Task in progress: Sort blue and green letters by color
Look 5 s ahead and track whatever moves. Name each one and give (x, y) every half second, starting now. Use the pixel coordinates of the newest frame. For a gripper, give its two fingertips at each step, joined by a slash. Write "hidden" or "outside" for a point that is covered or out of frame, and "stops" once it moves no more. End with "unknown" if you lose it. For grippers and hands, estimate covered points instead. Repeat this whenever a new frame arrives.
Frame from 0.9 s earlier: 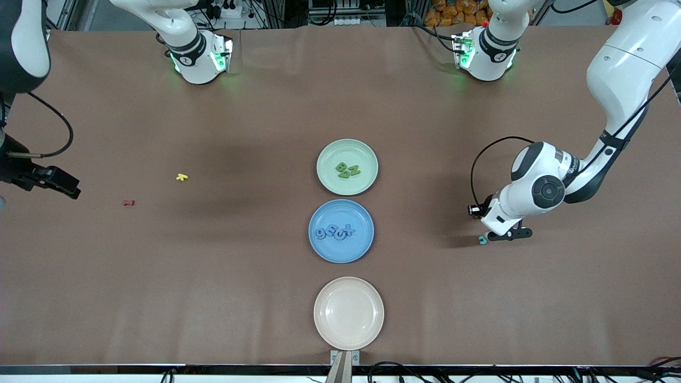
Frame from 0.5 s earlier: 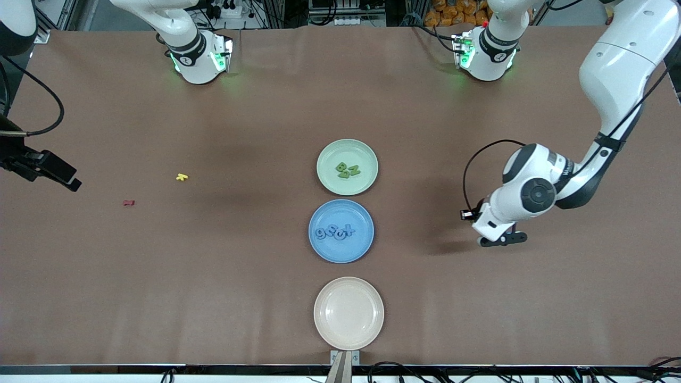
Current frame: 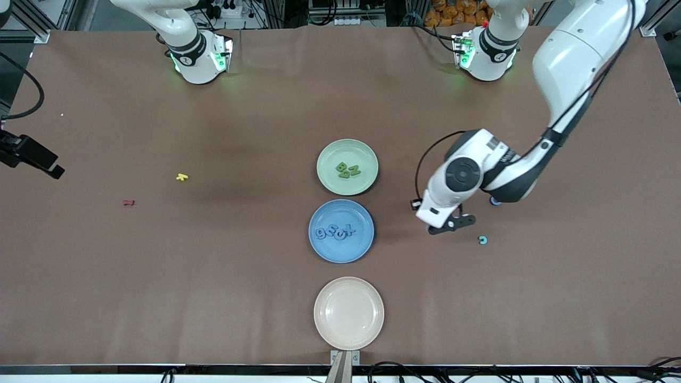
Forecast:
robot's left gripper: (426, 207)/(434, 205) (373, 184)/(381, 181) (345, 167)/(352, 164) (330, 177)/(352, 167) (334, 196)/(363, 185) (363, 214)/(397, 205) (401, 213)/(440, 209) (470, 203)/(512, 204) (523, 174)/(567, 177) (542, 161)/(588, 163) (556, 150)/(602, 149)
robot's right gripper: (22, 165)/(61, 176) (24, 157)/(63, 167) (32, 158)/(70, 169) (38, 159)/(76, 170) (39, 161)/(77, 172) (43, 166)/(81, 176) (42, 166)/(80, 176) (42, 167)/(81, 174) stops

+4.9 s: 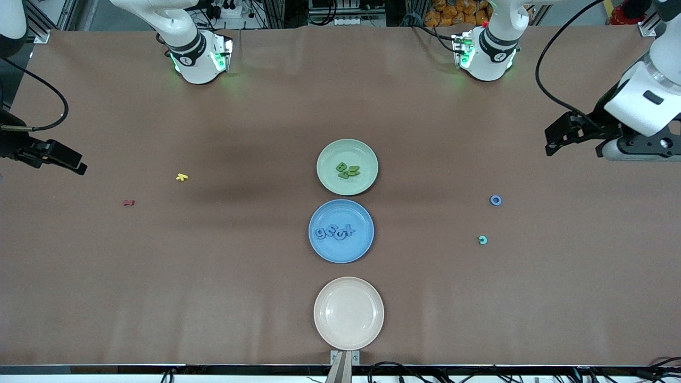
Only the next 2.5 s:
robot's left gripper: (549, 153)/(595, 153) (566, 142)/(612, 140) (564, 141)/(611, 140) (570, 144)/(615, 142) stops

